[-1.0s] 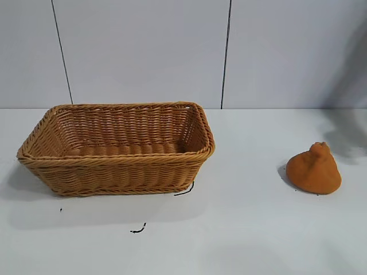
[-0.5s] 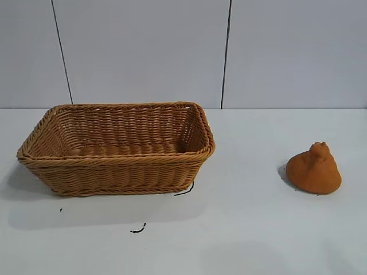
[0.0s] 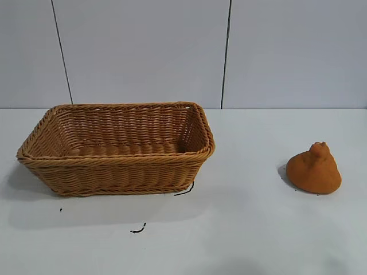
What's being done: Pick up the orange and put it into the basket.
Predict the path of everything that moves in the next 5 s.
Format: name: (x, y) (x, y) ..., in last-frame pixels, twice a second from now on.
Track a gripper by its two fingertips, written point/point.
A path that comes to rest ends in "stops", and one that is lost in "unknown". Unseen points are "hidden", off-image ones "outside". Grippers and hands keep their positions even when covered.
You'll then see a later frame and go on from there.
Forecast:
orange with knobby top: (314, 171) (314, 171) (314, 171) (315, 170) (313, 144) (310, 73) (240, 54) (143, 105) (139, 150) (133, 148) (133, 148)
black robot gripper: outside outside (300, 113)/(357, 117) (289, 168)/(339, 168) (304, 145)/(335, 134) (304, 74)/(333, 60) (235, 56)/(264, 39) (139, 107)/(161, 93) (121, 140)/(161, 131) (169, 119)/(214, 112) (253, 113)/(299, 110)

